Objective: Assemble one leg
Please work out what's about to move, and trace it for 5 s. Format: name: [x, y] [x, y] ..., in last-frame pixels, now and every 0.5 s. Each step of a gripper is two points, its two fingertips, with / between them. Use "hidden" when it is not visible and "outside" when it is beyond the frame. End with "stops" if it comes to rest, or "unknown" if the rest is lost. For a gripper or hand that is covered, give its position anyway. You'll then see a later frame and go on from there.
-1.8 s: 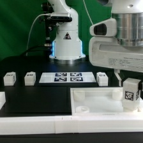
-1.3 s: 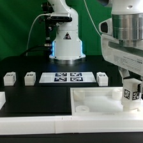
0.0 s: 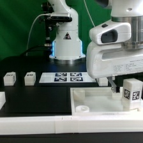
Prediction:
gripper: [119, 91]/outside [120, 94]/[140, 85] [125, 92]/[135, 87] [125, 91]/[136, 89] [125, 90]/[138, 91] [128, 88]/[138, 92] [129, 87]/[139, 94] [126, 86]/outside [118, 90]/outside [118, 94]/outside [122, 95]/[137, 91]

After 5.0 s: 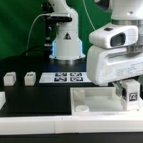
gripper: [122, 95]/[137, 91] [124, 94]/[135, 91] [125, 93]/[138, 93] [126, 91]/[138, 94] [130, 90]/[137, 95] [127, 88]/[141, 98] [119, 89]/outside [116, 92]/outside [116, 95]/[141, 90] [123, 93]/[134, 91] [123, 93]/[135, 92]

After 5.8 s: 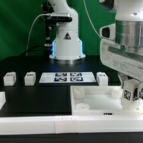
white table leg with tags: [131, 95] [130, 96] [130, 97] [130, 97] [130, 97] [130, 97] [128, 98] [128, 98] [127, 97] [117, 96] [113, 96]
white square tabletop: [107, 101] [107, 103] [106, 104] [106, 104] [106, 104] [106, 104] [105, 104] [105, 104] [104, 103] [94, 100] [90, 100]
gripper: [128, 90]/[137, 95] [131, 90]/[135, 95] [130, 88]/[137, 97] [121, 89]/outside [115, 92]/outside [114, 95]/[140, 92] [120, 94]/[132, 92] [120, 94]/[132, 93] [121, 92]/[134, 94] [113, 90]/[124, 95] [108, 89]/[121, 95]

